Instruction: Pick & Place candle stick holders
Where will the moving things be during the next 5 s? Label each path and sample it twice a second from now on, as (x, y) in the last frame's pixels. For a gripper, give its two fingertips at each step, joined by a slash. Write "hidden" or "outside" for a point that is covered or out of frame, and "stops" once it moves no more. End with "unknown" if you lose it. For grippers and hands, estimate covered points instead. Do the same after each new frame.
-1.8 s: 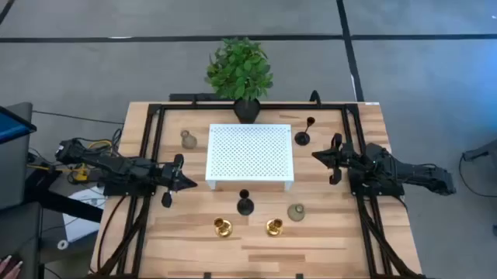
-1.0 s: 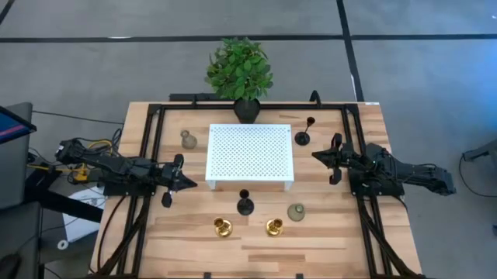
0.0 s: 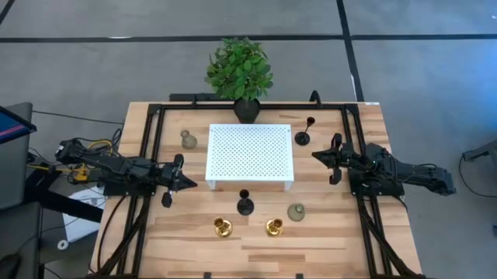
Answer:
left gripper: (197, 185)/(197, 184) (197, 185)/(197, 184) (197, 185)/(197, 184) (197, 185)/(197, 184) (197, 185)/(197, 184) (197, 185)/(197, 184) (197, 185)/(197, 184) (197, 184)/(197, 183) (197, 183)/(197, 182) (197, 180)/(197, 180) (199, 175)/(199, 174)

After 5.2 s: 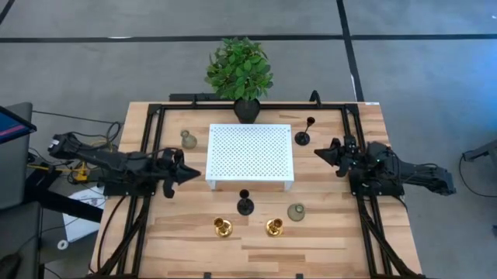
left gripper: (200, 174)/(200, 173) (199, 162)/(199, 162) (197, 153)/(197, 152) (191, 150)/(191, 150) (185, 148)/(185, 147) (180, 143)/(180, 142) (180, 143)/(180, 142) (179, 146)/(178, 145) (176, 136)/(176, 136) (167, 104)/(167, 104) (171, 100)/(169, 99)
right gripper: (315, 150)/(315, 152) (312, 146)/(312, 148) (310, 144)/(310, 145) (309, 146)/(309, 147) (308, 148)/(308, 149) (308, 148)/(308, 150) (308, 148)/(308, 150) (308, 148)/(308, 150) (308, 146)/(308, 147) (309, 142)/(309, 144) (309, 142)/(309, 143)

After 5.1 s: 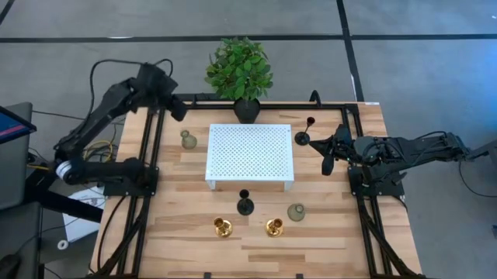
smoky glass candle holder: (189, 140) (189, 140) (189, 140) (189, 140) (188, 142) (187, 145) (184, 143) (181, 136) (177, 129) (198, 133) (218, 136)
left gripper: (172, 100)/(170, 98) (173, 105)/(169, 100) (181, 107)/(175, 99) (186, 105)/(178, 96) (184, 113)/(180, 105) (180, 136)/(186, 129) (178, 136)/(184, 130) (175, 130)/(181, 124) (172, 124)/(178, 118) (193, 127)/(199, 121) (214, 131)/(221, 125)

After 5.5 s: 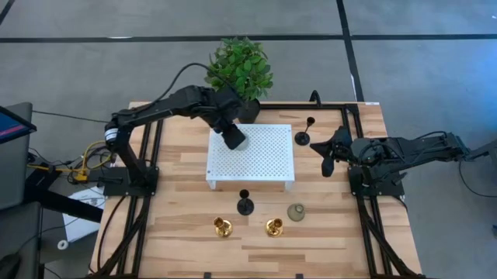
left gripper: (235, 134)/(242, 129) (233, 135)/(241, 129) (229, 137)/(238, 127) (229, 147)/(235, 134) (236, 158)/(236, 149) (238, 151)/(237, 149) (238, 144)/(237, 142) (236, 151)/(235, 150) (230, 160)/(230, 159) (217, 173)/(217, 172) (214, 177)/(214, 176)

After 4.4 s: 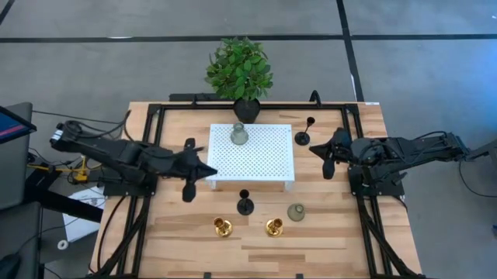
right gripper: (309, 148)/(309, 150) (311, 151)/(311, 153) (311, 156)/(311, 158) (310, 162)/(310, 163) (311, 183)/(313, 186) (312, 203)/(314, 209) (302, 202)/(307, 214) (296, 203)/(301, 215) (296, 205)/(300, 213) (298, 206)/(302, 213) (301, 207)/(305, 214)

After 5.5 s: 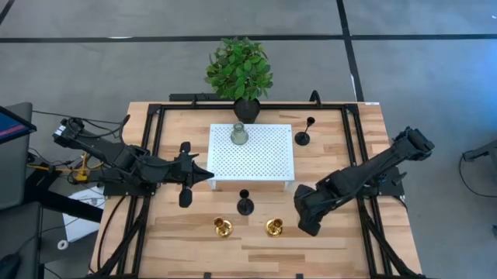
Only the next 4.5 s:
smoky glass candle holder: (304, 215) (294, 191) (281, 163) (266, 139) (267, 135) (266, 136) stops
right gripper: (304, 208)/(308, 215) (295, 184)/(299, 191) (283, 153)/(285, 160) (267, 129)/(269, 136) (267, 125)/(268, 131) (266, 126)/(267, 133) (266, 124)/(268, 136) (273, 118)/(277, 132) (289, 119)/(292, 131) (306, 128)/(308, 134)

